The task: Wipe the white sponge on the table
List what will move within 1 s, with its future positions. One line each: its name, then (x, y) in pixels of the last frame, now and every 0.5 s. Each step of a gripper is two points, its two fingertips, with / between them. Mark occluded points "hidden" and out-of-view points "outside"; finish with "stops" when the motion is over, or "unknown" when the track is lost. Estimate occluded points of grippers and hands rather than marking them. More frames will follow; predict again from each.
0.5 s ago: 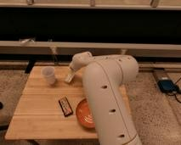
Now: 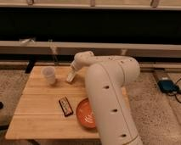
robot's right gripper: (71, 70)/(72, 69) (67, 73)/(72, 67) (64, 74)/(73, 65)

